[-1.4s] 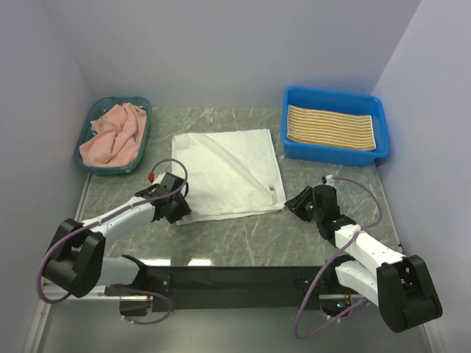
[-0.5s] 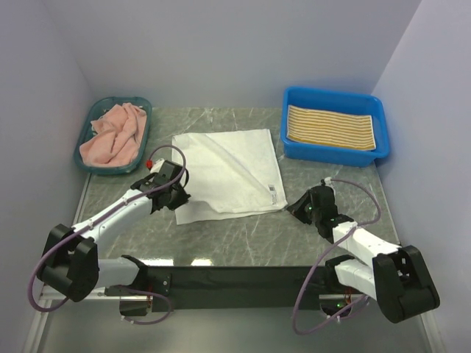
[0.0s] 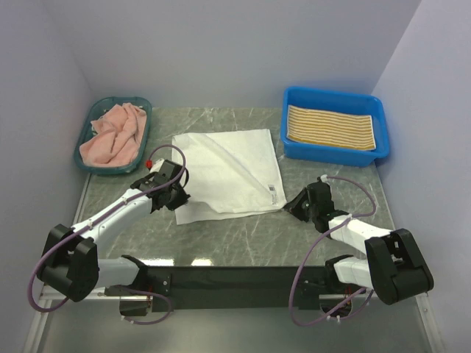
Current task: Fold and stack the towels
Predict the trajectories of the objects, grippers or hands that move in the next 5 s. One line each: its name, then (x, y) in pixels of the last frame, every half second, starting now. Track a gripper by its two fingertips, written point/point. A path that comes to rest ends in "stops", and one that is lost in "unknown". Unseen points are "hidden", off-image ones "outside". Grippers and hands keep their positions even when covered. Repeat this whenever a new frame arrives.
robot's left gripper: (186, 201)/(186, 201) (186, 201)/(186, 201) (186, 201)/(186, 201) (181, 209)/(181, 209) (179, 218)/(179, 218) (178, 218)/(178, 218) (177, 221)/(177, 221) (177, 222)/(177, 222) (176, 231)/(178, 230) (169, 212)/(180, 202) (172, 180)/(183, 172)
robot's right gripper: (285, 206)/(287, 208) (285, 205)/(285, 205) (281, 205)/(281, 205) (281, 205)/(281, 205) (282, 206)/(282, 206) (282, 206)/(282, 206) (282, 206)/(282, 206) (282, 206)/(282, 206) (283, 206)/(283, 206) (290, 194)/(295, 196) (265, 169)/(270, 170)

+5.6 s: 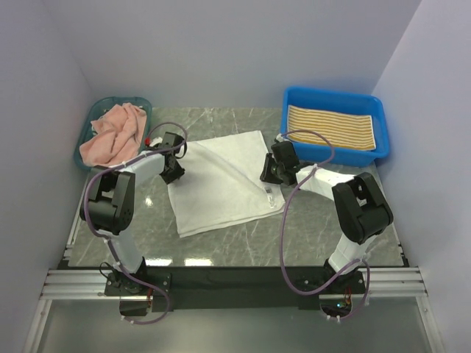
white towel: (223, 183) (223, 183) (220, 184) (219, 185) (221, 194) (227, 211) stops
robot's left gripper: (173, 181)/(178, 178) (175, 178)/(175, 178) (168, 181)/(168, 181) (164, 183)/(164, 183) (163, 195)/(166, 193) (161, 206)/(178, 196) (158, 170)/(176, 161) (161, 174)/(178, 168) (158, 169)/(176, 163) (164, 177)/(178, 175) (164, 174)/(176, 172)
robot's right gripper: (261, 178)/(265, 179) (261, 178)/(265, 179) (263, 180)/(267, 181) (263, 180)/(267, 181) (265, 191)/(268, 192) (271, 203)/(281, 205) (271, 160)/(286, 163) (270, 161)/(283, 161) stops

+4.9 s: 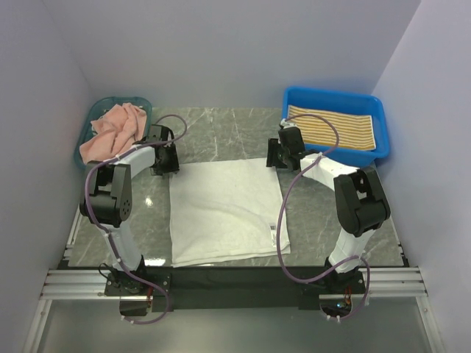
white towel: (227, 211) (226, 209) (223, 209) (222, 214) (220, 217) (219, 218) (219, 217) (219, 208) (218, 171) (218, 153) (218, 173)
robot's left gripper: (163, 174)/(176, 172) (166, 170)/(177, 168) (174, 168)/(174, 168) (172, 171)/(172, 171) (169, 176)/(169, 176) (168, 177)/(168, 177) (167, 178)/(167, 178) (163, 175)/(163, 175) (151, 133)/(151, 133) (138, 116)/(138, 116) (130, 138)/(130, 138)
robot's right gripper: (267, 162)/(280, 162) (265, 166)/(278, 166) (263, 167)/(276, 167) (267, 174)/(270, 174) (267, 179)/(279, 179) (262, 171)/(273, 171) (262, 168)/(262, 168) (265, 162)/(265, 162) (274, 125)/(274, 125) (292, 112)/(292, 112) (302, 138)/(302, 138)

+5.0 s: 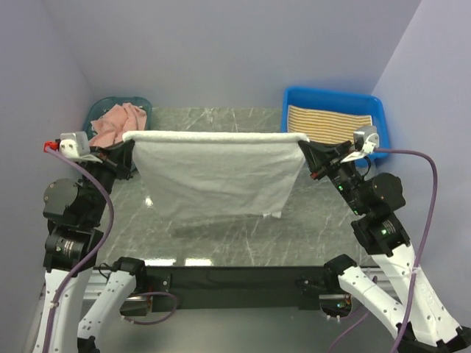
white towel: (218, 174) (226, 186) (224, 177) (224, 184) (227, 192) (226, 186) (229, 179) (238, 172) (238, 172) (234, 178) (223, 203)
robot's left gripper: (130, 138)/(130, 138) (158, 148)/(158, 148) (165, 137)/(165, 137) (164, 152)/(164, 152) (168, 172)/(168, 172) (165, 157)/(165, 157) (167, 146)/(168, 146) (151, 145)/(166, 137) (191, 152)/(205, 146) (195, 198)/(204, 194) (181, 227)/(191, 220)
robot's right gripper: (302, 138)/(302, 138) (281, 140)/(281, 140) (274, 131)/(274, 131) (278, 145)/(278, 145) (285, 162)/(285, 162) (284, 153)/(284, 153) (276, 133)/(276, 133) (276, 120)/(291, 120) (274, 136)/(288, 137) (266, 193)/(276, 196) (256, 213)/(265, 215)

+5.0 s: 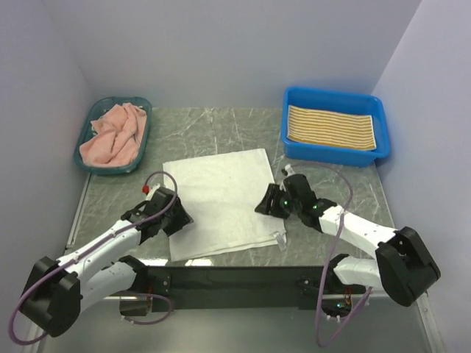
white towel: (222, 204) (223, 208) (223, 213) stops
robot's left gripper: (182, 226)/(192, 220) (218, 228)/(225, 227) (219, 240)/(226, 239) (195, 203)/(216, 197) (161, 181)/(182, 175) (158, 188)/(179, 182) (157, 188)/(178, 183) (153, 167)/(174, 164) (162, 160)/(176, 161) (161, 166)/(175, 169) (163, 171)/(174, 173)
robot's right gripper: (255, 209)/(264, 211) (228, 169)/(236, 171) (240, 173)/(248, 176) (249, 145)/(259, 143) (257, 155)/(265, 147) (259, 161)/(265, 154) (260, 162)/(262, 160) stops

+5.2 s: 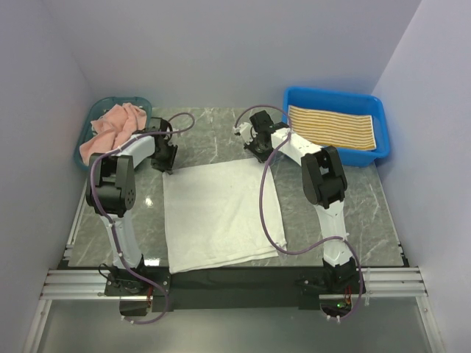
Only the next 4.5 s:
white towel: (222, 214) (222, 214) (222, 214) (221, 213) (221, 213) (220, 208) (219, 185) (219, 186) (220, 193) (221, 201)
robot's left gripper: (165, 172)/(171, 173) (161, 172)/(171, 173) (158, 168)/(169, 170) (161, 175)/(170, 176) (168, 175)/(168, 175) (166, 169)/(166, 169) (163, 146)/(163, 146) (159, 148)/(159, 148) (158, 168)/(158, 168) (160, 196)/(160, 196)
robot's right gripper: (261, 161)/(261, 161) (261, 161)/(261, 161) (261, 161)/(261, 161) (261, 161)/(261, 161) (261, 161)/(261, 161) (263, 154)/(263, 154) (264, 131)/(264, 131) (268, 135)/(268, 135) (274, 150)/(274, 150) (277, 175)/(277, 175)

